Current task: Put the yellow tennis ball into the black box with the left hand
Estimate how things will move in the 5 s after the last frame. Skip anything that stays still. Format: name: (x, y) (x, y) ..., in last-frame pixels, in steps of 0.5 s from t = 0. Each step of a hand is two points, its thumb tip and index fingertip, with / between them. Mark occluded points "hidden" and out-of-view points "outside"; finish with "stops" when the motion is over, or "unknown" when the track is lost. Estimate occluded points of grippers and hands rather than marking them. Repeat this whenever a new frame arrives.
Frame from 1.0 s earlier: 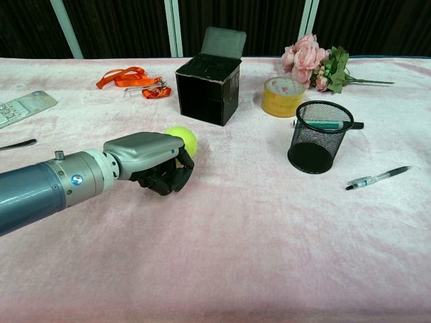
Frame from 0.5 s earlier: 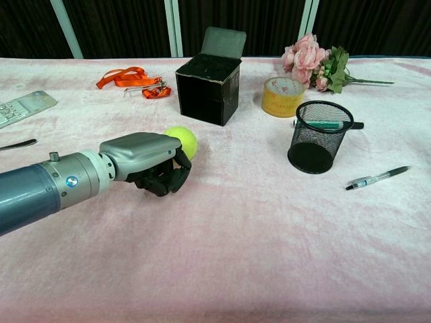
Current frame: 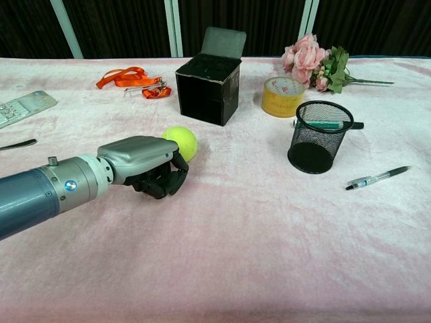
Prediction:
yellow tennis ball: (179, 144) (181, 143) (193, 130) (199, 116) (203, 109) (208, 101) (211, 97) stops
left robot hand: (160, 196)/(171, 193) (170, 195)/(181, 192) (185, 173)/(194, 170) (193, 155)/(201, 153) (197, 149)/(204, 146) (204, 136)/(210, 133) (200, 130)/(206, 127) (201, 132)/(208, 129) (199, 136)/(206, 133) (165, 129)/(180, 110) (64, 101)/(101, 20)

